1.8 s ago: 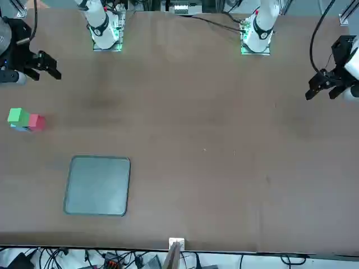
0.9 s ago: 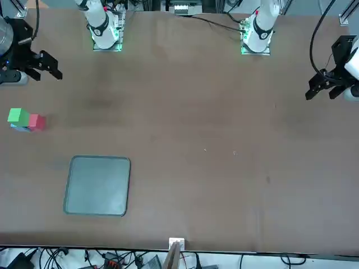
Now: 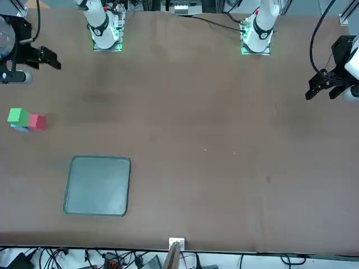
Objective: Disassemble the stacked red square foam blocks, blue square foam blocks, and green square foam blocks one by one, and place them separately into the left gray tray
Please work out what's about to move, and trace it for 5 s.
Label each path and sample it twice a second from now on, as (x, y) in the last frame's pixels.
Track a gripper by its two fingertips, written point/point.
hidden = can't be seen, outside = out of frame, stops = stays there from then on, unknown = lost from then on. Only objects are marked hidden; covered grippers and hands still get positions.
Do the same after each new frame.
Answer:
left gripper: (60, 68)/(38, 68) (48, 85)/(30, 84) (36, 100)/(21, 99) (25, 107)/(8, 107) (22, 113)/(4, 113) (23, 115)/(5, 115) (24, 117)/(6, 117) (24, 118)/(6, 117) (24, 118)/(6, 117) (26, 118)/(8, 116) (29, 119)/(9, 116)

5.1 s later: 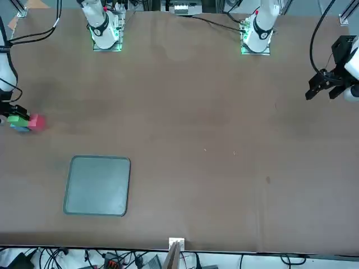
green foam block: (19, 117) (19, 119) (28, 128) (36, 137) (47, 149) (61, 165) (72, 177) (76, 178) stops
left gripper: (29, 119)/(9, 116) (30, 121)/(10, 118) (38, 129)/(17, 126) (46, 136)/(25, 134) (57, 148)/(37, 146) (70, 165)/(51, 162) (80, 178)/(63, 175) (85, 180)/(67, 176) (83, 180)/(67, 178) (75, 177)/(58, 175) (54, 159)/(38, 157)

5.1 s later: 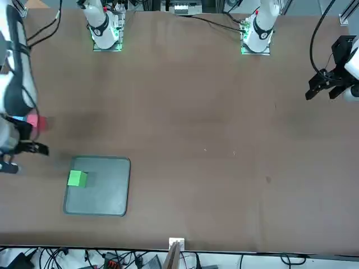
red foam block: (36, 123) (36, 123) (36, 123) (36, 123) (36, 123) (36, 123) (37, 123) (37, 123) (38, 123) (38, 123) (26, 128)
left gripper: (48, 153)/(33, 151) (27, 133)/(8, 132) (31, 127)/(13, 125) (36, 125)/(19, 124) (38, 124)/(22, 123) (40, 125)/(25, 123) (42, 125)/(26, 124) (44, 125)/(27, 122) (46, 126)/(28, 123) (48, 128)/(29, 124) (38, 131)/(16, 127)

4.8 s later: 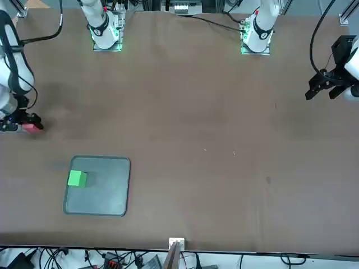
red foam block: (32, 124) (21, 132) (52, 142) (74, 151) (88, 156) (93, 158) (95, 163) (95, 168) (96, 170) (99, 171) (100, 171)
left gripper: (43, 128)/(22, 124) (34, 134)/(10, 130) (66, 145)/(42, 141) (85, 155)/(65, 152) (97, 160)/(79, 158) (102, 162)/(84, 160) (104, 166)/(86, 165) (103, 171)/(86, 169) (105, 173)/(88, 171) (107, 174)/(90, 172) (102, 170)/(84, 167)

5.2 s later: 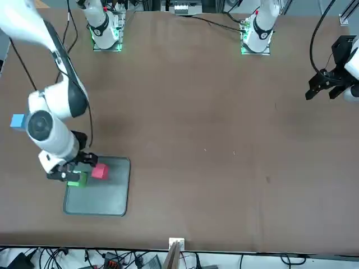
blue foam block: (21, 123) hidden hidden (21, 123) (21, 123) (21, 123) (21, 123) (21, 123) (20, 121) (18, 123) (13, 124)
left gripper: (95, 165)/(77, 163) (77, 146)/(61, 142) (50, 131)/(31, 128) (29, 123)/(10, 121) (23, 122)/(6, 121) (24, 125)/(8, 123) (25, 125)/(9, 124) (28, 124)/(10, 122) (31, 122)/(10, 118) (29, 124)/(8, 118) (26, 124)/(2, 119)

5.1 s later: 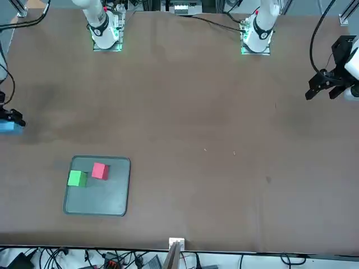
blue foam block: (11, 124) (35, 131) (46, 135) (50, 136) (53, 137) (69, 143) (91, 156) (109, 166) (113, 170) (115, 172) (119, 172)
left gripper: (25, 124)/(1, 119) (48, 131)/(24, 127) (58, 135)/(34, 130) (63, 136)/(38, 131) (67, 137)/(42, 132) (82, 143)/(59, 138) (102, 156)/(82, 151) (119, 166)/(101, 162) (123, 170)/(105, 166) (126, 172)/(107, 168) (128, 172)/(111, 169)

